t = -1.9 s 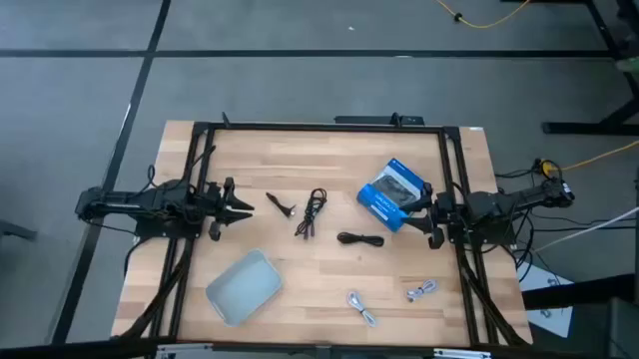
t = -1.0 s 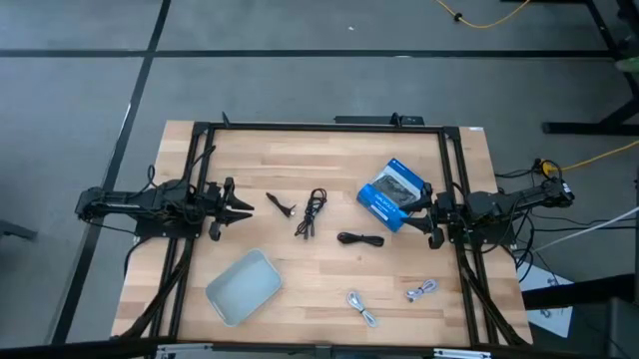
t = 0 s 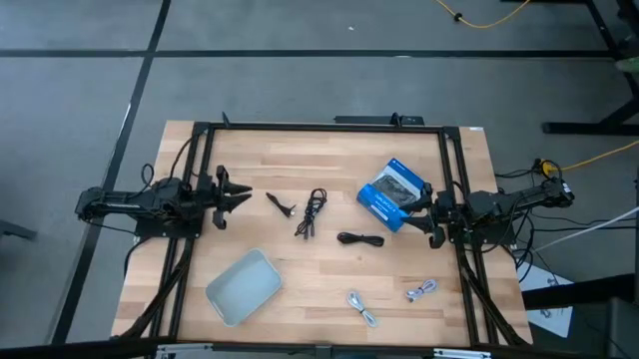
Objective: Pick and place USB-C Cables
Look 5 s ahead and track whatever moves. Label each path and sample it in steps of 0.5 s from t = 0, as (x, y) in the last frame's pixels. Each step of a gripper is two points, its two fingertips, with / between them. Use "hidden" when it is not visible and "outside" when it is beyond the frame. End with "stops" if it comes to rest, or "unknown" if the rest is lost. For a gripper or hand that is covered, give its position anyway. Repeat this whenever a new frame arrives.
robot's left gripper: (252, 189)/(252, 194) (240, 187)/(239, 193) (254, 190)/(253, 197) (283, 208)/(281, 214) (287, 209)/(285, 215) (288, 202)/(287, 208) stops
robot's right gripper: (401, 218)/(400, 209) (435, 205)/(430, 194) (423, 207)/(419, 195) (380, 234)/(377, 223) (368, 253)/(364, 243) (356, 243)/(355, 233) (332, 218)/(332, 207) (345, 225)/(345, 216) (347, 236)/(347, 226) (353, 239)/(354, 230) (360, 250)/(360, 241)

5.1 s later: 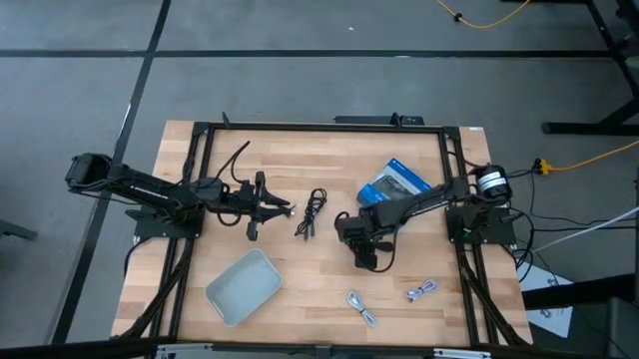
thick black bundled cable: (370, 244) (370, 244) hidden hidden (277, 256) (260, 273) (252, 278) stops
robot's left gripper: (289, 203)/(289, 209) (289, 200)/(289, 206) (282, 191)/(282, 197) (256, 163)/(259, 168) (254, 162)/(257, 167) (249, 156)/(253, 161) stops
robot's right gripper: (360, 250)/(360, 241) (359, 249)/(360, 242) (340, 235)/(340, 231) (285, 247)/(284, 243) (261, 274)/(259, 270) (242, 291)/(239, 287) (242, 288)/(240, 284) (242, 287)/(237, 278) (241, 287)/(236, 278) (240, 287)/(235, 278) (241, 293)/(231, 275)

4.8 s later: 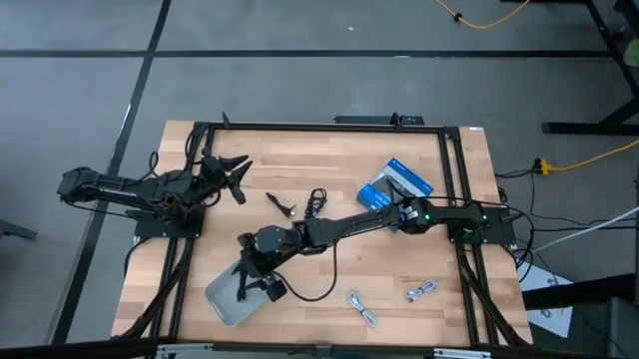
robot's left gripper: (249, 156)/(253, 161) (249, 156)/(253, 161) (250, 157)/(253, 162) (242, 159)/(246, 163) (245, 178)/(247, 184) (250, 188)/(251, 193) (251, 192)/(252, 197) (254, 197)/(255, 202) (258, 206)/(258, 212) stops
robot's right gripper: (241, 291)/(233, 276) (238, 290)/(229, 272) (293, 230)/(291, 213) (297, 225)/(297, 209) (278, 212)/(281, 196) (273, 211)/(277, 197) (280, 212)/(285, 198) (278, 211)/(283, 198) (279, 211)/(283, 200) (280, 210)/(283, 199) (282, 204)/(282, 203)

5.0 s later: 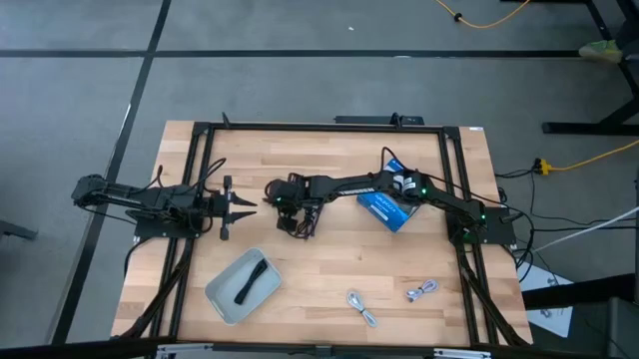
small black bundled cable: (279, 207) hidden hidden hidden (242, 290) (236, 283) stops
robot's left gripper: (257, 206)/(257, 212) (257, 205)/(257, 211) (256, 196)/(257, 201) stops
robot's right gripper: (282, 204)/(282, 203) (291, 186)/(291, 185) (300, 229)/(300, 228) (262, 279)/(262, 277) (246, 288)/(245, 286) (246, 284)/(241, 274) (259, 245)/(256, 232) (345, 217)/(348, 204) (414, 247)/(417, 234) (427, 285)/(428, 273) (420, 294)/(417, 283)

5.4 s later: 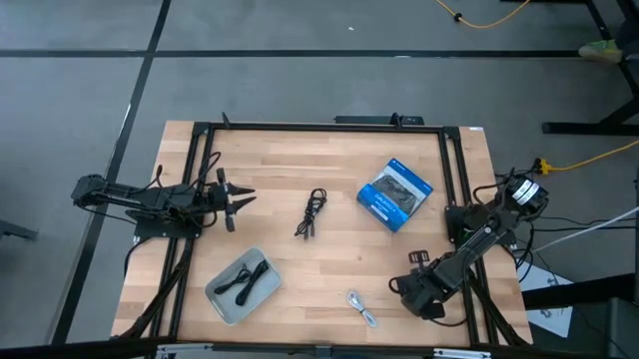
lavender bundled cable: hidden (348, 232) (312, 242) (273, 260) (254, 273) (253, 279) (253, 285) stops
robot's right gripper: (420, 290)/(419, 284) (389, 245)/(389, 243) (295, 246)/(295, 244) (258, 268)/(257, 266) (247, 279)/(246, 277) (250, 279)/(243, 260) (312, 239)/(314, 221) (348, 259)/(348, 241) (363, 268)/(364, 251) (355, 256)/(356, 240) (356, 267)/(362, 251)

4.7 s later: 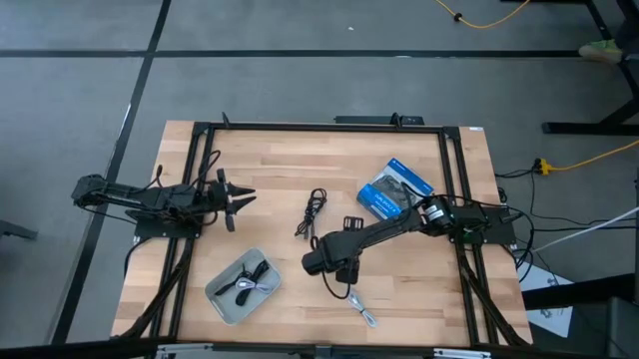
white bundled cable: (361, 308) (361, 308) hidden hidden hidden (272, 285) (258, 293) (244, 304) (237, 305) stops
robot's right gripper: (355, 256)/(357, 240) (354, 277)/(361, 262) (348, 309)/(358, 294) (352, 319)/(362, 306) (357, 294)/(358, 293) (262, 291)/(263, 288) (248, 283)/(248, 281) (247, 289)/(247, 278) (274, 252)/(276, 241) (305, 226)/(305, 217) (308, 225)/(306, 216)

